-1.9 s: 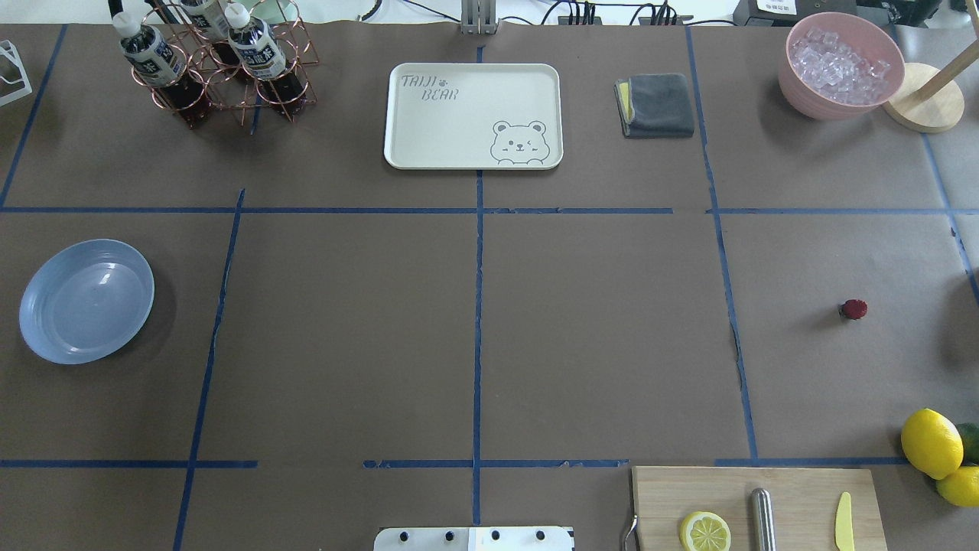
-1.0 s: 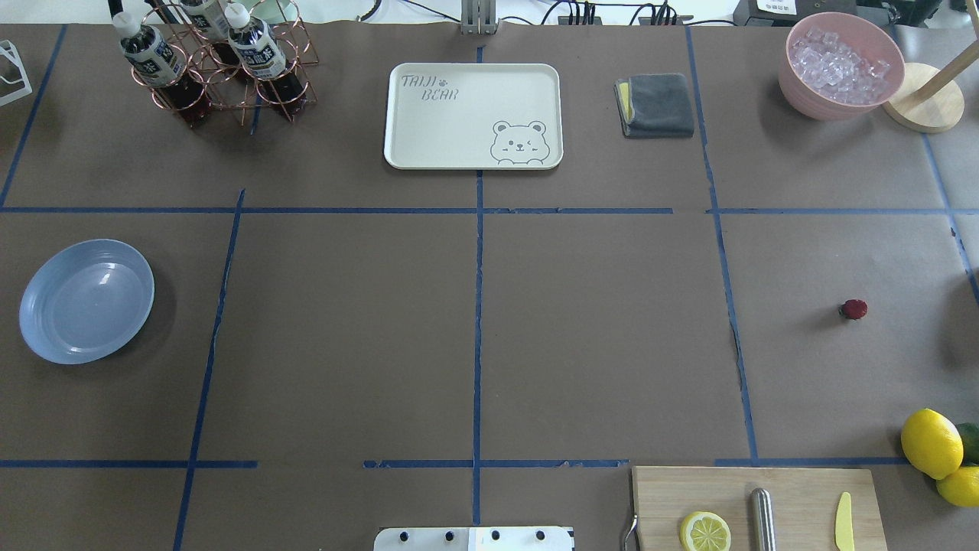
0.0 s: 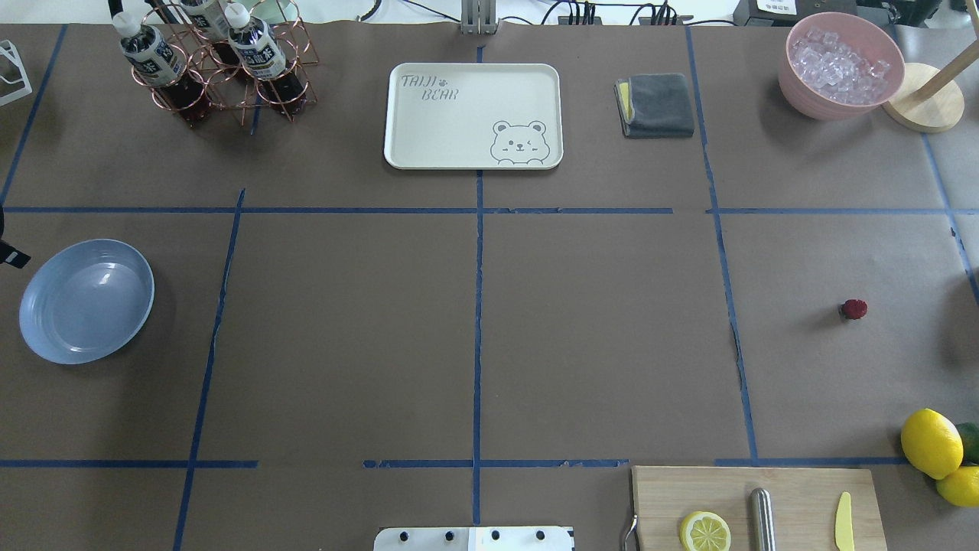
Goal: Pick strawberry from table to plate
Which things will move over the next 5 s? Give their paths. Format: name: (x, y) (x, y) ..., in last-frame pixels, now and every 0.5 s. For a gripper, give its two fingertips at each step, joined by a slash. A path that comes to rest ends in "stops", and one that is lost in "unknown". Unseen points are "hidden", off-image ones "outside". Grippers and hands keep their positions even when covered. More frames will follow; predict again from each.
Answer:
light blue plate: (87, 302) (87, 302) (87, 302) (87, 302) (87, 302) (146, 285) (209, 268) (346, 278) (459, 304) (479, 310) (479, 311)
robot's left gripper: outside/(27, 264) (11, 254)/(49, 273) (27, 268)/(64, 287) (32, 277)/(65, 295) (38, 281)/(66, 295) (62, 286)/(66, 288) (127, 258)/(130, 258) (295, 281)/(298, 281) (408, 312)/(411, 311) (420, 317)/(422, 316) (418, 316)/(427, 314)

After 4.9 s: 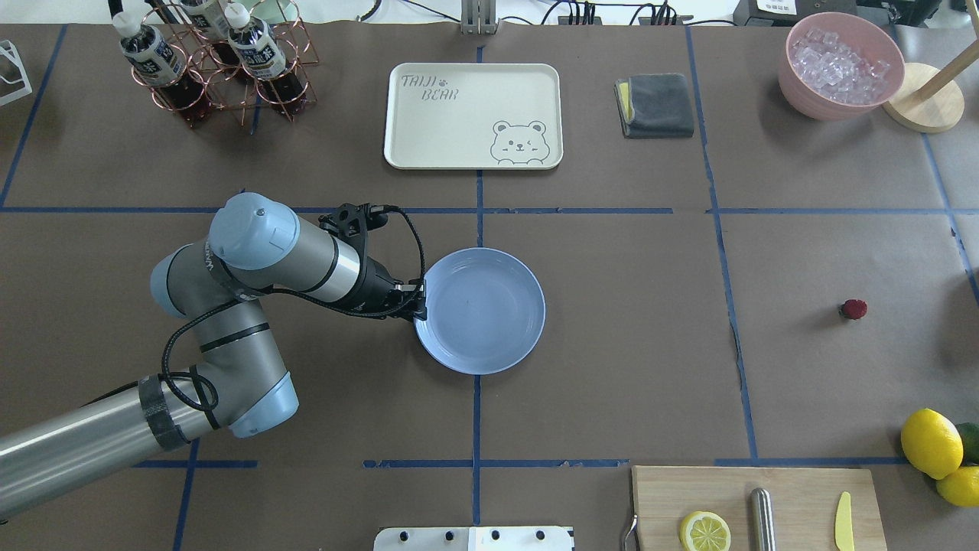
red strawberry: (854, 309) (854, 309) (854, 309) (854, 309) hidden hidden (853, 309) (843, 305) (817, 294) (681, 283) (549, 287)
robot's left gripper: (419, 316)/(425, 315) (401, 296)/(435, 289) (400, 291)/(434, 283) (397, 292)/(433, 283) (395, 292)/(431, 283) (393, 293)/(430, 284) (393, 293)/(430, 284) (393, 293)/(430, 284) (393, 292)/(430, 283) (350, 277)/(386, 271) (231, 251)/(266, 256)
robot's right gripper: outside (975, 269)/outside (905, 292)/(959, 289) (843, 306)/(895, 310) (830, 316)/(882, 320) (823, 312)/(870, 315) (825, 307)/(865, 310) (834, 308)/(854, 310) (805, 295)/(824, 297) (663, 275)/(680, 284) (534, 282)/(552, 293)

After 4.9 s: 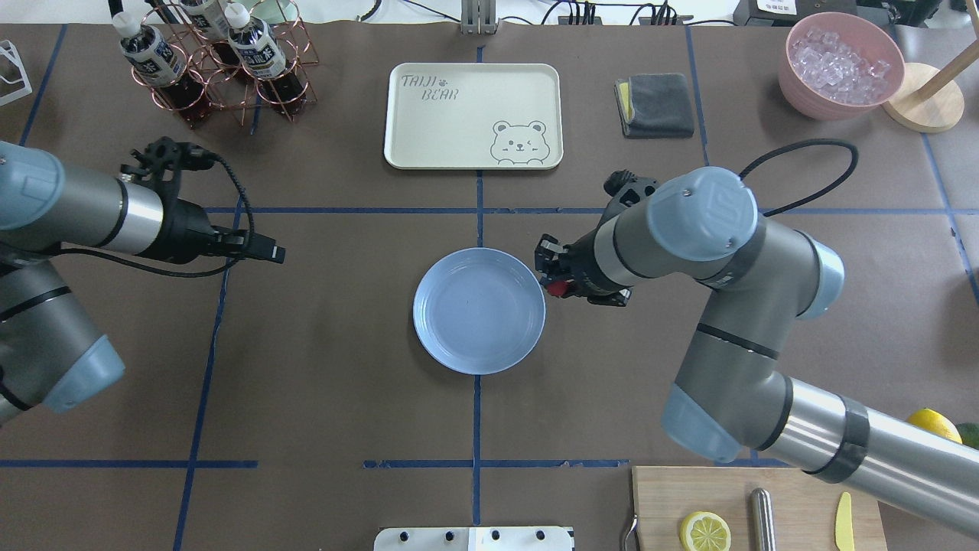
red strawberry: (558, 285) (494, 298) hidden hidden hidden hidden (479, 311) stops
robot's left gripper: (251, 254)/(285, 257) (135, 232)/(169, 246) (119, 229)/(153, 244) (117, 229)/(152, 245) (117, 229)/(152, 245) (117, 229)/(152, 245) (109, 228)/(144, 244) (5, 190)/(43, 213) outside outside outside
robot's right gripper: (548, 281)/(566, 291) (481, 292)/(498, 303) (469, 306)/(487, 316) (469, 307)/(486, 317) (470, 308)/(487, 317) (463, 302)/(496, 320) (462, 284)/(512, 311) (590, 266)/(651, 285) (816, 233)/(882, 236) outside outside

